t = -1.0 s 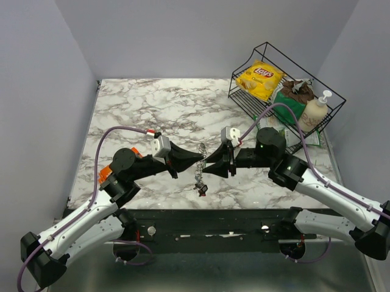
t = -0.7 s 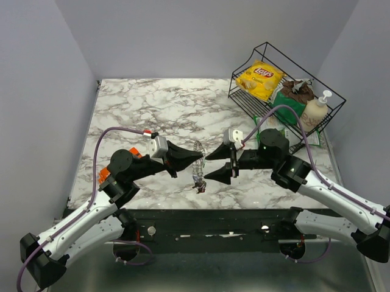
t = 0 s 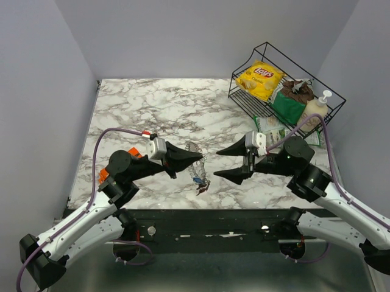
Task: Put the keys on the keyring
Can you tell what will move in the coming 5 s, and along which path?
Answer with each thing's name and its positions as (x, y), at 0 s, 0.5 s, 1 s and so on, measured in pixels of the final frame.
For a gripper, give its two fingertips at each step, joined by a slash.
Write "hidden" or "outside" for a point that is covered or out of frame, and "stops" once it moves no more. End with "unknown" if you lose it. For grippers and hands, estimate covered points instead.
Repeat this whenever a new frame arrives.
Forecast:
large metal keyring with keys: (196, 166) (198, 168) (201, 171) (201, 173) (201, 174) (199, 174) (201, 172) (204, 174) (197, 169) (199, 166) (201, 166)
robot's left gripper: (203, 155)/(203, 155) (203, 157)/(203, 157) (203, 160)/(203, 160) (203, 158)/(203, 162) (198, 146)/(201, 162) (201, 155)/(203, 168) (202, 161)/(203, 166) (204, 164)/(204, 164) (200, 161)/(200, 161) (200, 155)/(200, 155) (201, 155)/(201, 155)
robot's right gripper: (214, 172)/(216, 153) (205, 168)/(205, 157) (204, 162)/(204, 162) (205, 163)/(205, 163) (204, 166)/(204, 166) (202, 166)/(202, 166) (203, 166)/(203, 166) (204, 164)/(204, 162) (207, 164)/(209, 148) (206, 162)/(206, 158) (204, 162)/(204, 162)

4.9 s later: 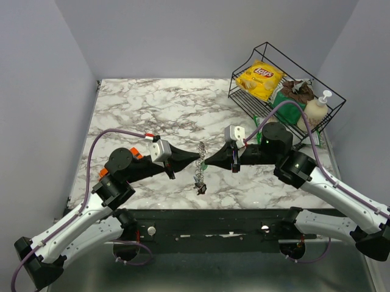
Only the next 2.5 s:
large metal keyring with keys: (200, 166) (202, 165) (200, 163) (205, 155) (220, 154) (217, 159)
robot's left gripper: (200, 155)/(200, 155) (202, 154)/(202, 154) (200, 150)/(200, 150) (207, 140)/(207, 140) (222, 138)/(222, 138) (206, 160)/(210, 162)
robot's right gripper: (205, 162)/(205, 162) (204, 163)/(204, 163) (213, 176)/(216, 151) (212, 174)/(218, 149) (215, 173)/(222, 150) (214, 176)/(221, 153)

